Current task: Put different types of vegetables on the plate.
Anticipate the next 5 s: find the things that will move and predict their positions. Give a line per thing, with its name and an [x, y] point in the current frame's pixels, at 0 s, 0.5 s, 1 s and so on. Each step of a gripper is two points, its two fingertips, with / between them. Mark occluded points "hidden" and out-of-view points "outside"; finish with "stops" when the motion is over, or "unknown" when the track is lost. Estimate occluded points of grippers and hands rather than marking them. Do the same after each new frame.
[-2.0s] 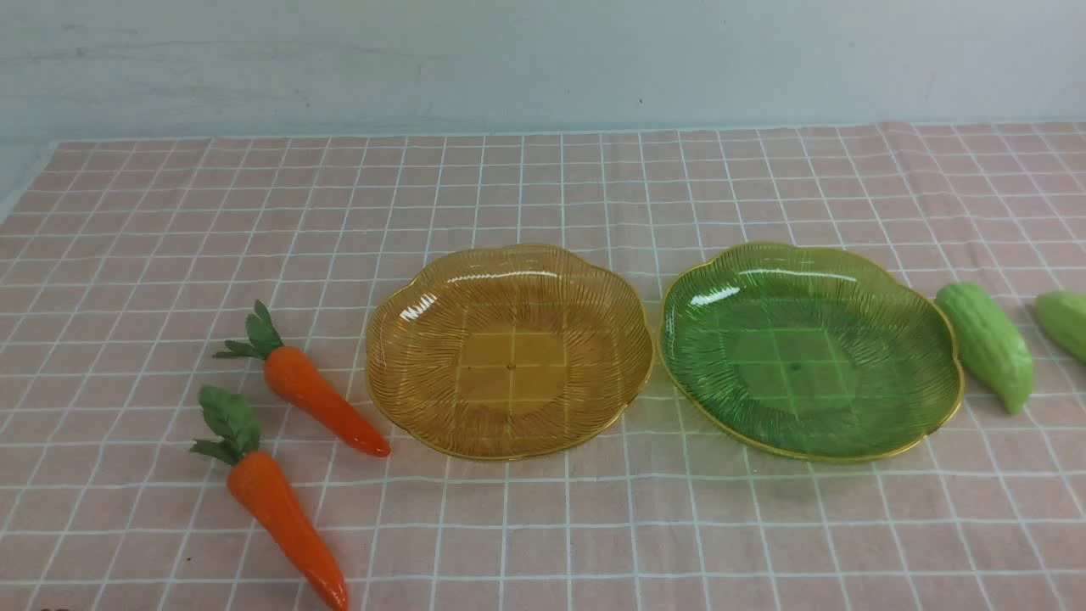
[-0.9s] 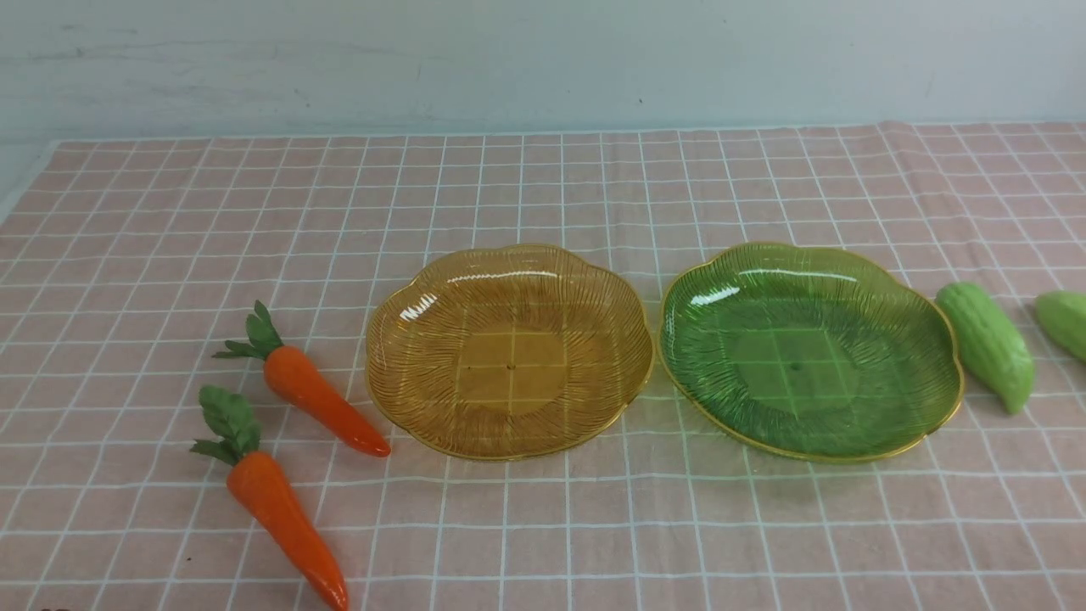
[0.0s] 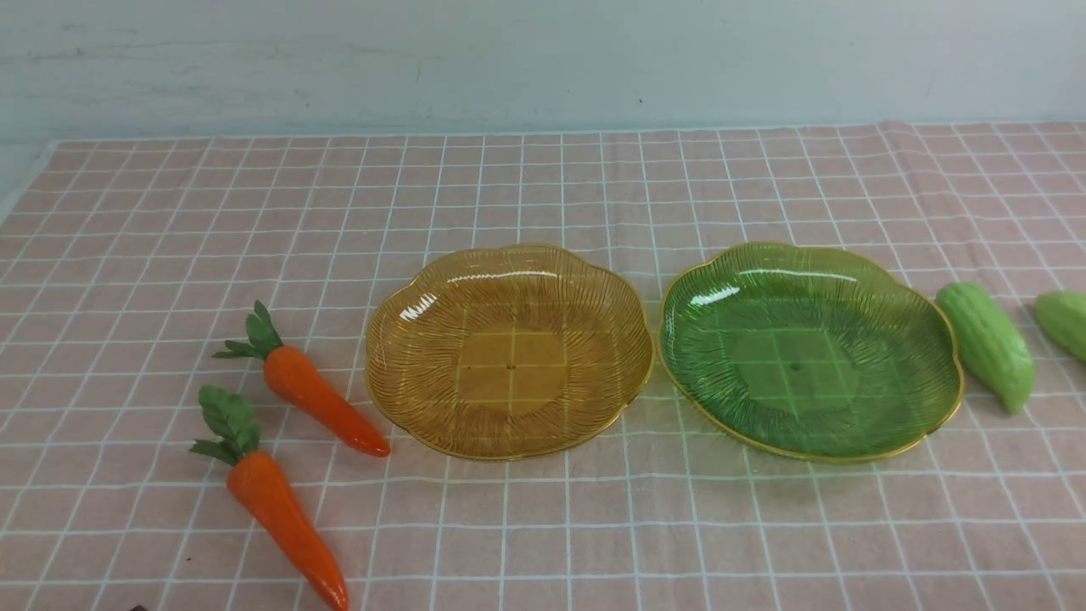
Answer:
green gourd: [988, 345] [988, 345] [988, 345] [988, 345] [981, 329] [946, 250] [803, 285] [763, 340] stops
green gourd: [1071, 326] [1071, 326] [1071, 326] [1071, 326] [1071, 326] [1071, 326] [1071, 326] [1071, 326] [1071, 326] [1069, 302] [1046, 221]
right gripper: outside outside outside [1053, 352]/[1077, 348] [964, 360]/[1032, 356] [930, 286]/[989, 292] [793, 320]/[850, 319] [936, 310]/[1018, 290] [1078, 336]/[1084, 330] [1069, 322]/[1084, 321] [1033, 216]/[1073, 223]

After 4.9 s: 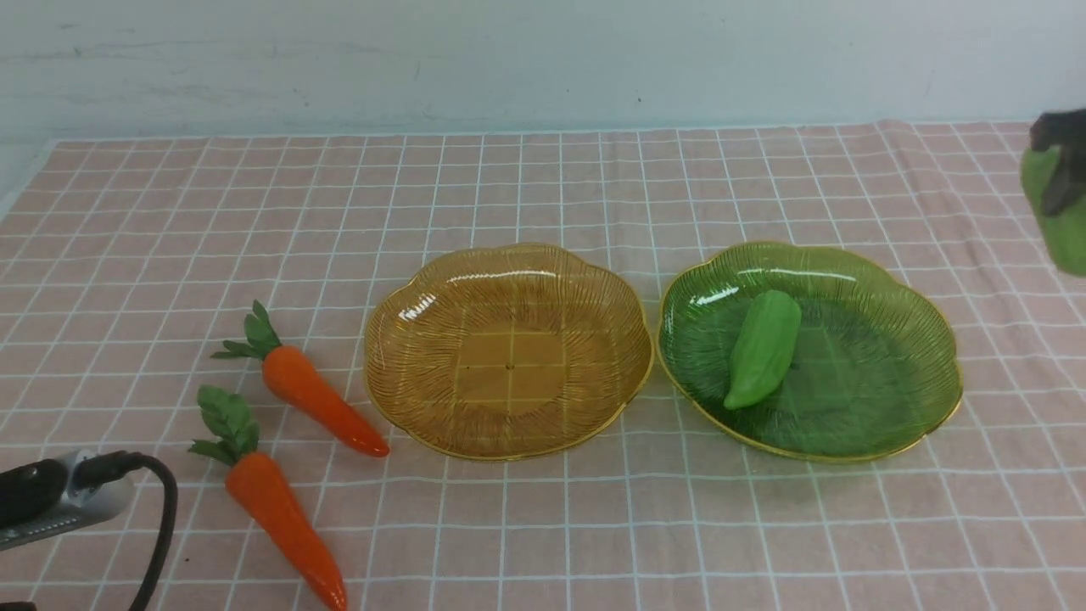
orange carrot: [271, 499] [271, 499] [271, 499] [271, 499] [263, 496] [260, 459] [321, 327] [453, 330] [482, 333] stops
green gourd: [1062, 209] [981, 268] [899, 328] [818, 387] stops
left gripper: outside outside outside [217, 540]/[271, 506] [234, 528]/[290, 497] [233, 483]/[290, 463] [293, 343]/[347, 330] [386, 290]/[443, 282] [282, 250]/[355, 251] [268, 331]/[315, 329] [277, 385]/[312, 372]
right gripper: [1047, 214]/[1084, 221] [975, 226]/[1023, 233] [903, 239]/[960, 244] [831, 251]/[898, 256] [822, 250]/[886, 256] [823, 244]/[887, 249] outside outside outside outside outside

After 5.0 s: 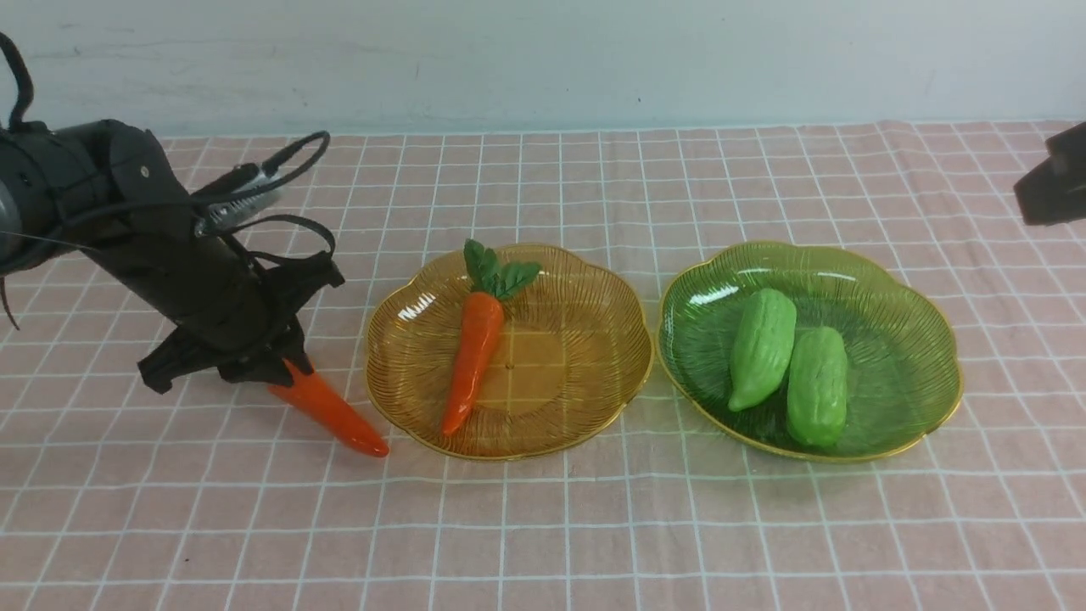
orange carrot: [305, 385] [305, 385] [309, 395] [350, 282] [574, 331] [528, 350] [533, 349] stops
left gripper: [277, 385]/[312, 372] [273, 426]/[326, 380] [305, 428]/[339, 399] [322, 307]/[372, 304] [551, 324]/[590, 329] [529, 336]/[587, 345] [540, 353]/[571, 354] [545, 345]/[560, 341] [526, 270]/[543, 268] [502, 263]/[518, 261] [468, 177]/[485, 177]

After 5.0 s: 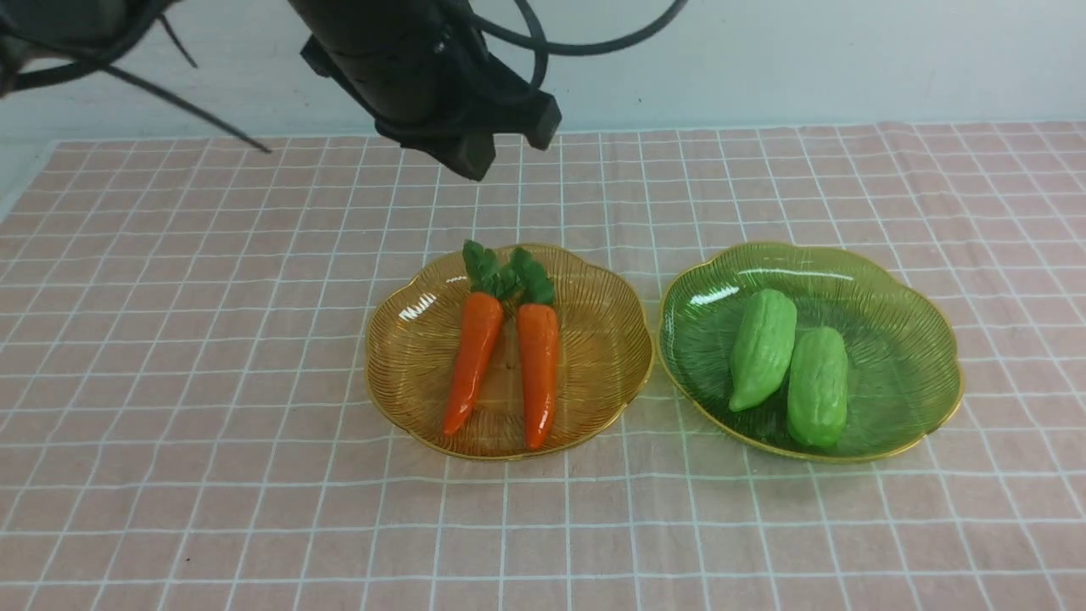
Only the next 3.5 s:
left gripper: [468, 177]/[485, 177] [329, 409]/[348, 395] [271, 484]/[290, 453] [268, 471]/[286, 448] [174, 490]/[194, 489] outside outside outside

